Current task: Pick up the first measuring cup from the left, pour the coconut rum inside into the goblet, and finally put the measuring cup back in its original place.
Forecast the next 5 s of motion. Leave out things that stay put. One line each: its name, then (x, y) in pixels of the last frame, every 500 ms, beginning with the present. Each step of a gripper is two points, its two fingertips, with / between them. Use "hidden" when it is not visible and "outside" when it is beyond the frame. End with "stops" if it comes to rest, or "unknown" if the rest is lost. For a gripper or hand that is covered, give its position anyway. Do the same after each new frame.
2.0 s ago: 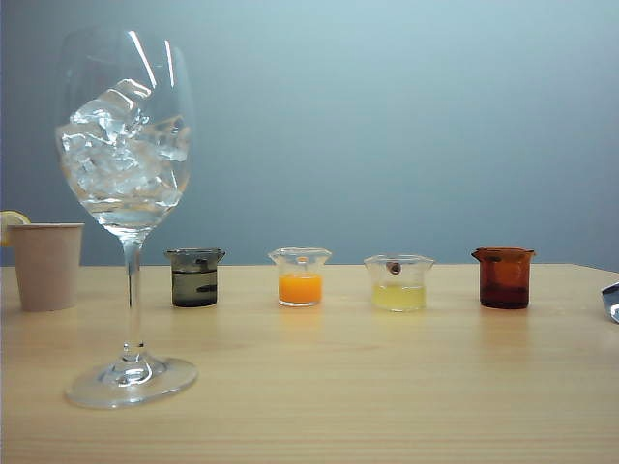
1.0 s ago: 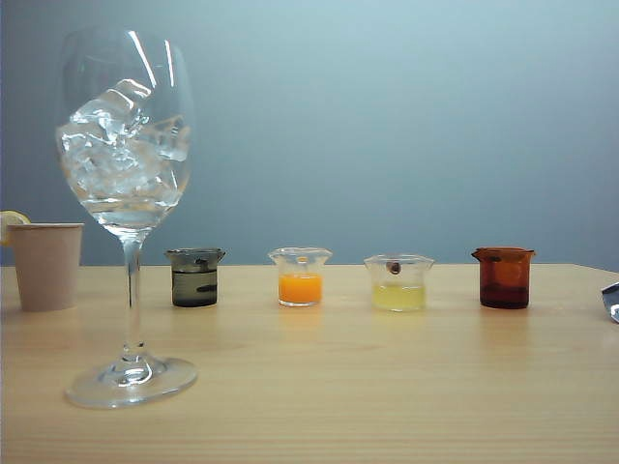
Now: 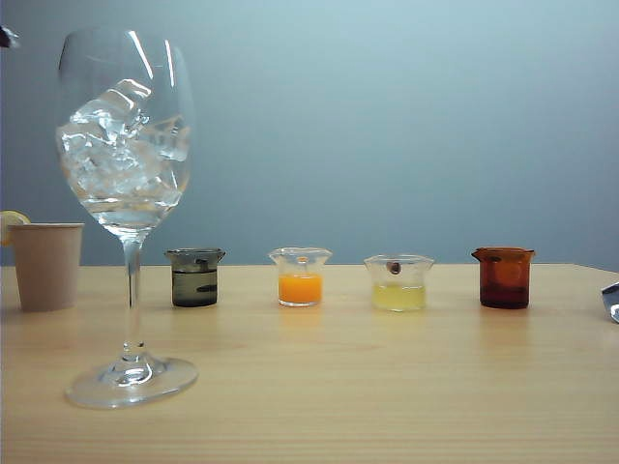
robot's left gripper: (7, 41)/(9, 40) (32, 80)/(34, 79) (64, 148)/(66, 148) (116, 203)/(117, 203) (128, 231)/(130, 231) (153, 257)/(155, 257) (132, 265)/(180, 260) (129, 282)/(191, 272) (129, 282)/(192, 270) (133, 286)/(196, 274) (151, 276)/(212, 264)

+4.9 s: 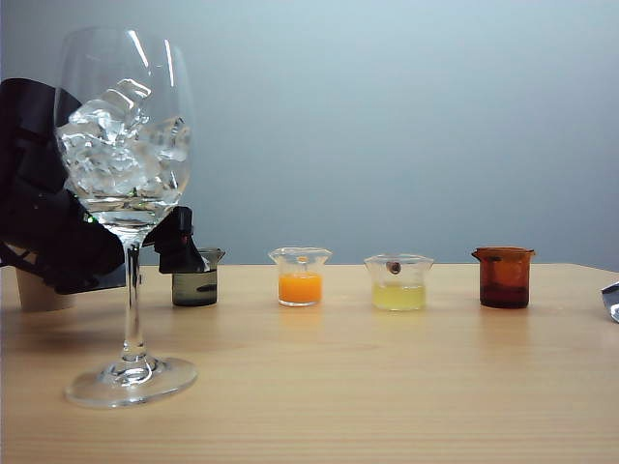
smoky gray glass measuring cup: (194, 277) (194, 277) (194, 277) (190, 276) (190, 276) (190, 276) (190, 276) (189, 274) (189, 274) (188, 271) (187, 244)
robot's left gripper: (142, 280)/(204, 269) (162, 290)/(225, 280) (145, 284)/(211, 275) (147, 287)/(207, 278) (164, 287)/(221, 276) (167, 292)/(223, 282) (174, 288)/(229, 279) (182, 282)/(220, 275) (185, 281)/(219, 276) (185, 277)/(219, 275) (190, 256)/(224, 254)

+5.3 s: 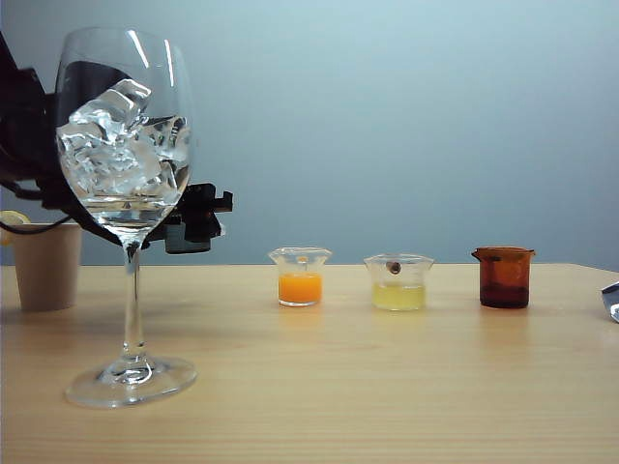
smoky gray glass measuring cup: (186, 225) (177, 184) (151, 105) (109, 43) (72, 18) (35, 7) (19, 9) (25, 4) (32, 2) (37, 1) (46, 6)
robot's left gripper: (186, 231)/(218, 230) (179, 192)/(212, 191) (155, 123)/(190, 121) (116, 52)/(152, 50) (72, 13)/(108, 4) (42, 12)/outside (31, 14)/(62, 0) (40, 1)/outside outside outside (72, 5)/(99, 4)

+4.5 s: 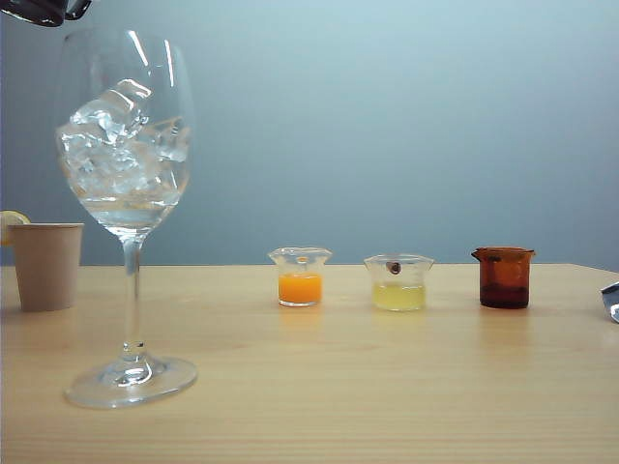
smoky gray glass measuring cup: (37, 1) (46, 6) (49, 10) (55, 14) (70, 14) (76, 12) stops
robot's left gripper: outside (72, 5)/(99, 4) (68, 12)/(93, 20) (85, 13)/(105, 28) (101, 5)/(114, 26) (106, 1)/(117, 24) outside/(114, 27) outside/(111, 29) stops

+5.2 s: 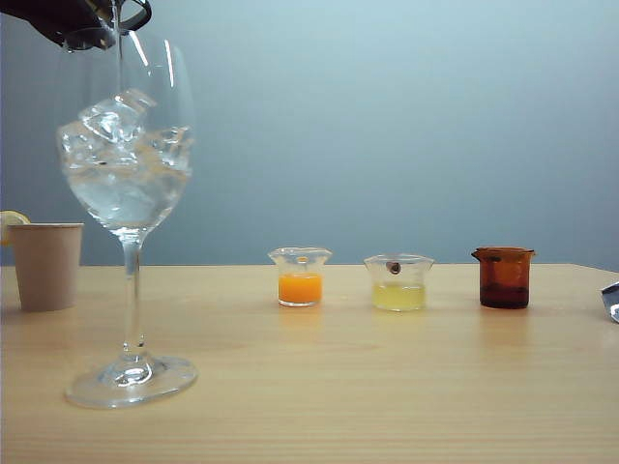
smoky gray glass measuring cup: (78, 11) (77, 12) (79, 14) (81, 12) (90, 7) (102, 4) (106, 2) stops
robot's left gripper: outside/(107, 32) outside/(104, 33) outside/(105, 37) outside/(103, 38) outside/(111, 35) outside/(128, 36) outside/(127, 36) outside/(129, 30) outside/(123, 32) stops

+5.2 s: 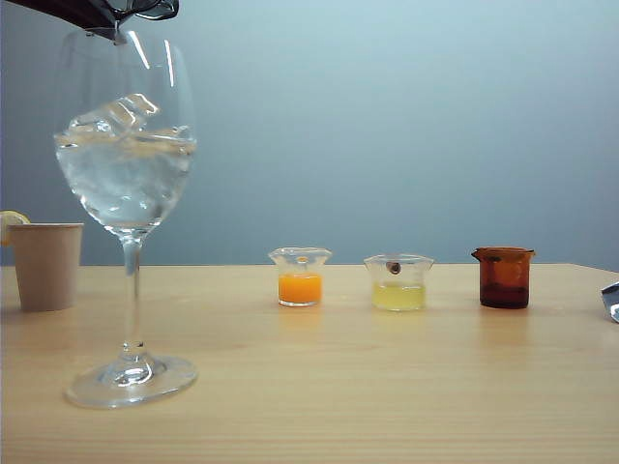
smoky gray glass measuring cup: (106, 0) (111, 0) (111, 0) (73, 13) (138, 96) (163, 167) (173, 226) (175, 270) (173, 275) (171, 276) (166, 280)
robot's left gripper: outside/(123, 28) outside/(135, 13) outside (87, 4)/(116, 14) (155, 104)/(186, 106) (169, 182)/(200, 183) (176, 236)/(208, 237) (174, 274)/(206, 276) (174, 281)/(206, 281) (173, 280)/(210, 279) (158, 280)/(205, 278)

